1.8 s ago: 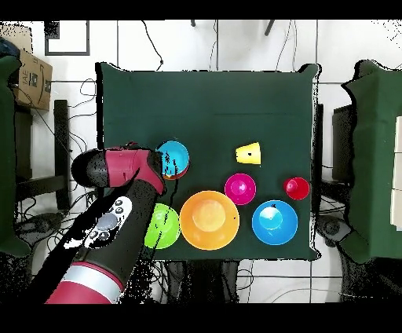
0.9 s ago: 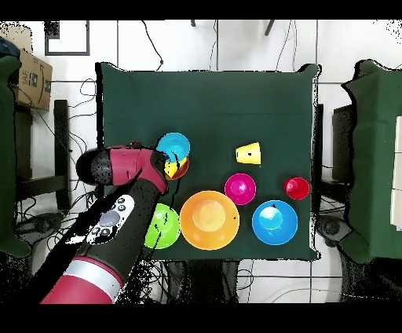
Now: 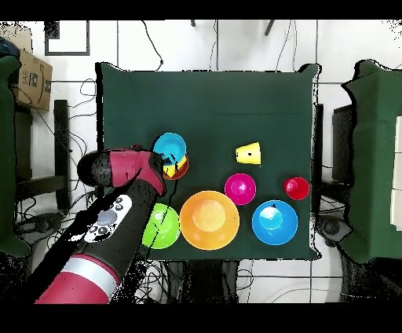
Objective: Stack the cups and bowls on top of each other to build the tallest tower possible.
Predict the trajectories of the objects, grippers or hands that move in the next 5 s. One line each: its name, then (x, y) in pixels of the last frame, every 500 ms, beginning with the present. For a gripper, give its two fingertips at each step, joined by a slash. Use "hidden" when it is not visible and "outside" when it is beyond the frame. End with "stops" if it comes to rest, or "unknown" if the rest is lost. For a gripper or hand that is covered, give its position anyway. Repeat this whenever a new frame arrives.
light blue cup: (170, 149) (169, 153) (173, 158) (175, 151) stops
gripper: (158, 151)/(167, 157) (155, 153)/(165, 159) (156, 163)/(166, 170) (164, 167)/(174, 175) (166, 166)/(176, 175) (167, 160)/(177, 169) (169, 157)/(179, 168) (203, 162)/(213, 175) (234, 159)/(243, 171) (223, 162)/(233, 173) (215, 170)/(226, 179)

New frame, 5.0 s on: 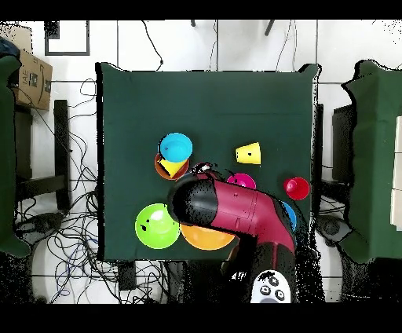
gripper: (215, 170)/(226, 179) (212, 169)/(222, 178) (201, 170)/(212, 178) (193, 172)/(204, 179) (192, 178)/(203, 185) (197, 185)/(207, 193) (199, 189)/(209, 196) (195, 189)/(205, 196) (190, 190)/(200, 197) (189, 190)/(199, 196) (194, 188)/(204, 194)

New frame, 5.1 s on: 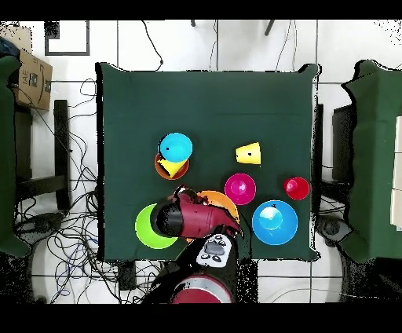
large orange bowl: (209, 221) (210, 222) (210, 222) (215, 218) (221, 213) (222, 213) (223, 214) (227, 214) (222, 212) (217, 204) (210, 191)
small pink bowl: (240, 189) (240, 189) (240, 189) (241, 188) (246, 180) stops
gripper: (195, 188)/(205, 195) (201, 192)/(211, 199) (198, 194)/(207, 200) (196, 195)/(204, 200) (198, 196)/(203, 200) (198, 196)/(203, 200) (200, 197)/(204, 199) (206, 195)/(206, 195) (203, 189)/(203, 189) (199, 182)/(199, 182) (191, 170)/(191, 170)

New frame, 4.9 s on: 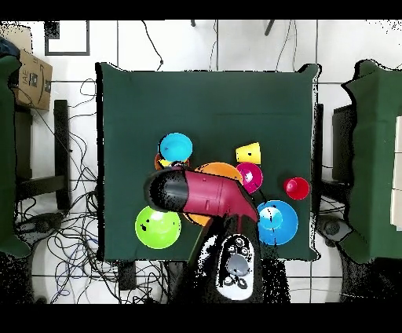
light blue cup: (176, 148) (176, 148) (176, 147) (175, 143) (176, 126) stops
large orange bowl: (212, 194) (202, 177) (197, 161) (200, 153) (190, 165) (181, 171) (181, 174) (186, 171) (188, 167) (186, 165) (186, 163)
gripper: (193, 174)/(193, 174) (183, 155)/(183, 155) (175, 144)/(175, 144) (176, 144)/(176, 144) (169, 150)/(169, 150) (160, 152)/(160, 152) (161, 154)/(161, 154) (165, 157)/(165, 157) (168, 154)/(168, 154) (164, 154)/(164, 154) (165, 152)/(165, 152)

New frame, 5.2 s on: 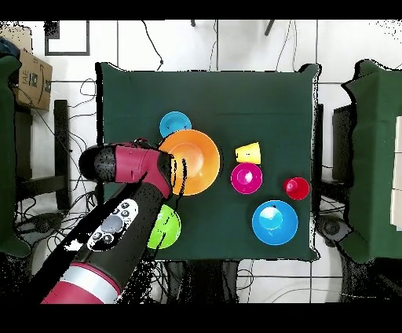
large orange bowl: (187, 162) (185, 157) (182, 155) (176, 158) (168, 166) (156, 177) (137, 179) (138, 178) (147, 174) (146, 173) (132, 178)
gripper: (166, 150)/(166, 150) (164, 146)/(164, 146) (161, 144)/(161, 144) (154, 144)/(154, 144) (147, 149)/(147, 149) (145, 149)/(148, 152) (141, 147)/(150, 155) (142, 147)/(151, 156) (153, 144)/(162, 154) (155, 143)/(164, 155) (151, 147)/(161, 160)

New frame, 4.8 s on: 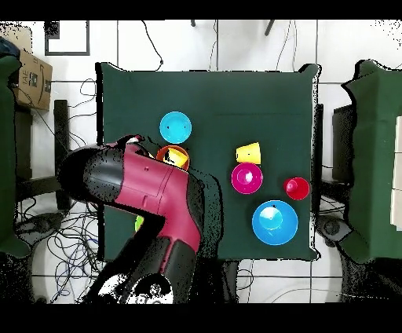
gripper: (151, 146)/(161, 158) (157, 147)/(167, 160) (210, 133)/(219, 146) (249, 126)/(259, 137) (241, 126)/(251, 135) (219, 129)/(229, 137) (202, 127)/(213, 133) (198, 130)/(209, 136) (194, 134)/(205, 140) (182, 142)/(194, 147) (181, 143)/(192, 149)

